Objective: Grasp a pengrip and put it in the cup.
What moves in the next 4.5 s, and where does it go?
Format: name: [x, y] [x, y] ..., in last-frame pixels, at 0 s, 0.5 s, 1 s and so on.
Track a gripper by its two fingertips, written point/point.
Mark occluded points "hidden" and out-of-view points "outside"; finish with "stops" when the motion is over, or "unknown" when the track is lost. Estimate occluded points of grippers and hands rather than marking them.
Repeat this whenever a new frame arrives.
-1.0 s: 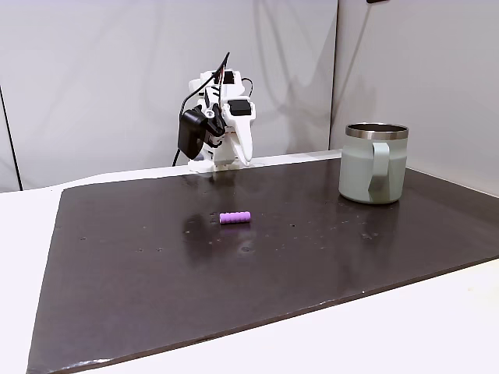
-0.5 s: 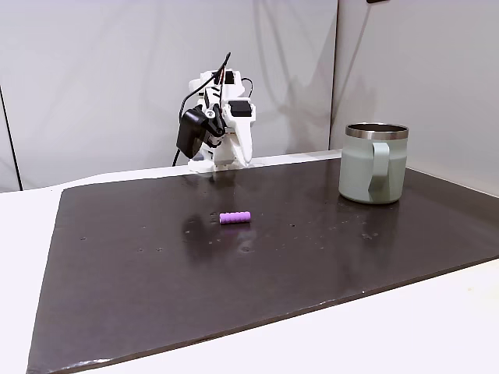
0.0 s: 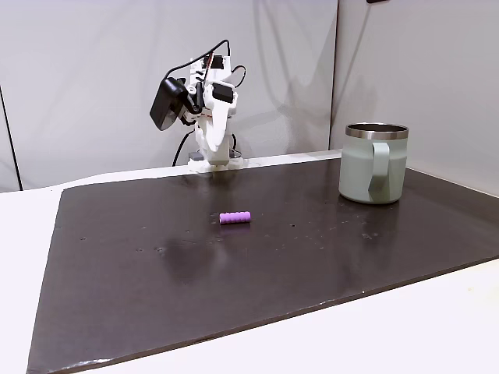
purple pen grip: [235, 217] [235, 217] [235, 217] [235, 217] [235, 217] [234, 217] [236, 210] [249, 179] [262, 148] [332, 108]
white robot gripper: [215, 150]/[214, 150] [193, 130]/[193, 129] [190, 120]/[189, 122] [184, 163]/[185, 161] [194, 184]/[194, 178] [229, 204]/[225, 196] [246, 217]/[240, 205] [255, 185]/[251, 176] [265, 154]/[261, 148] [337, 110]/[328, 107]

